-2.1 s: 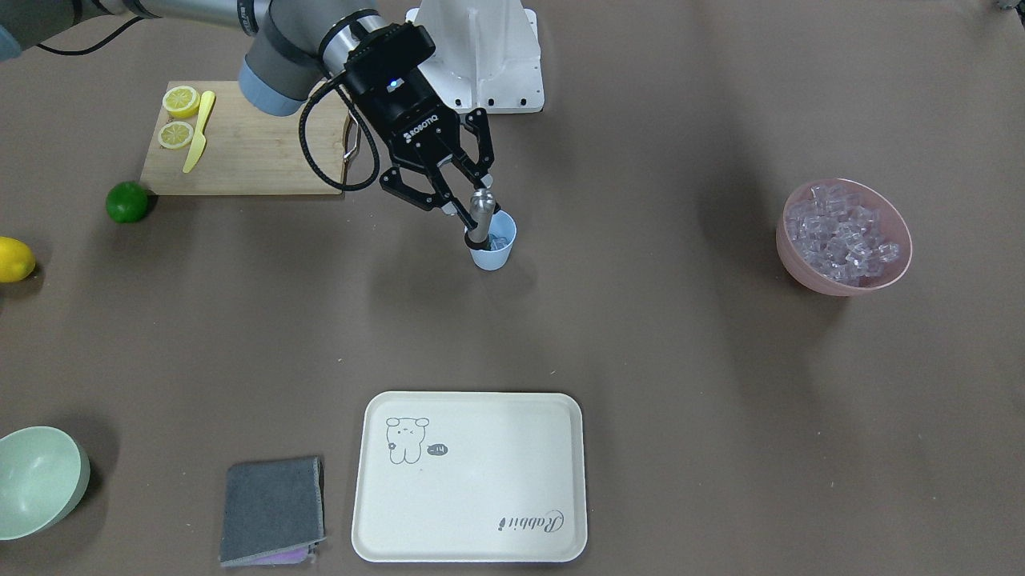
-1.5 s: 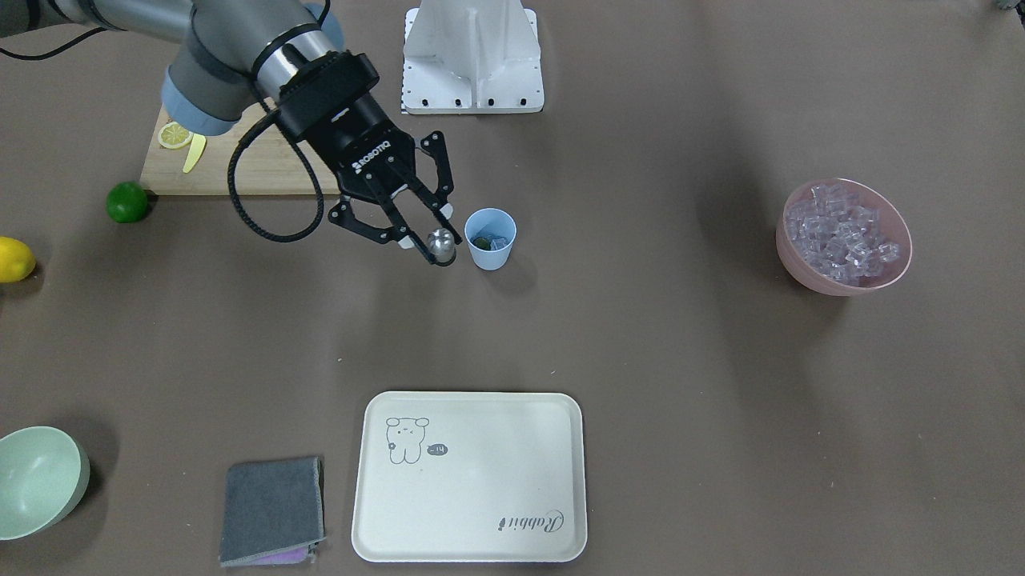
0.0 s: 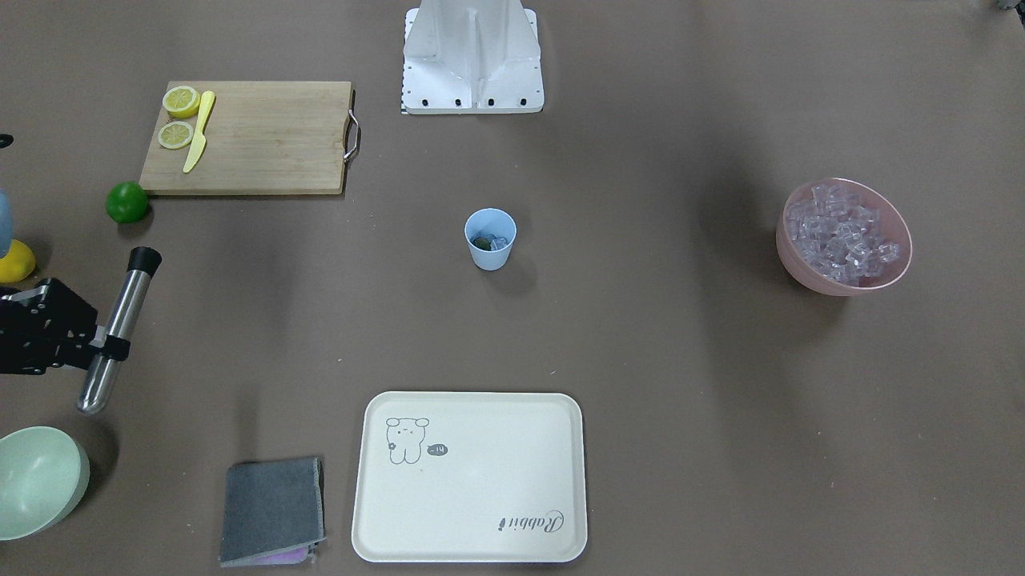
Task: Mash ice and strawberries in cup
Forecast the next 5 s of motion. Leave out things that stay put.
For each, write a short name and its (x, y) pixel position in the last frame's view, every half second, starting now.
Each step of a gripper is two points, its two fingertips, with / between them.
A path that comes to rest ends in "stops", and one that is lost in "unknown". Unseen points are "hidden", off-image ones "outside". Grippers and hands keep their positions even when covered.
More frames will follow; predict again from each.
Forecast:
steel muddler with black tip: (118, 331) (120, 334) (121, 337) (139, 336) (143, 333) (149, 331) (164, 330) (179, 330) stops
robot's right gripper: (131, 360)/(116, 371) (118, 369)/(103, 377) (128, 365)/(114, 371) (154, 364)/(139, 369) (155, 360)/(140, 364) (151, 356)/(136, 360) (158, 352)/(131, 360) (124, 359)/(72, 372) (26, 353)/outside outside outside

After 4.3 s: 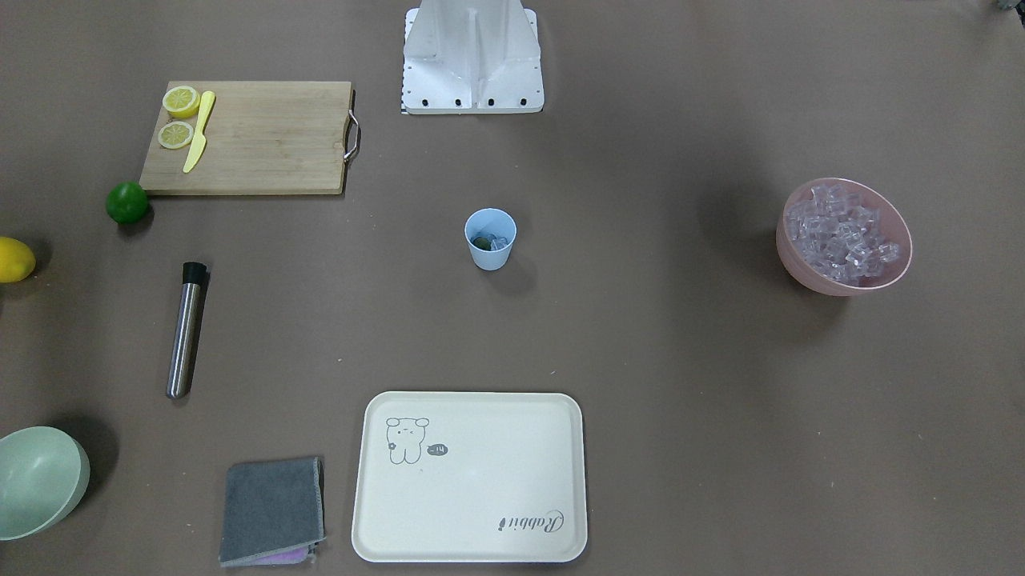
robot's left gripper: outside outside outside outside outside/(1015, 275) outside/(955, 291) outside/(961, 300) outside/(1023, 294) outside outside outside

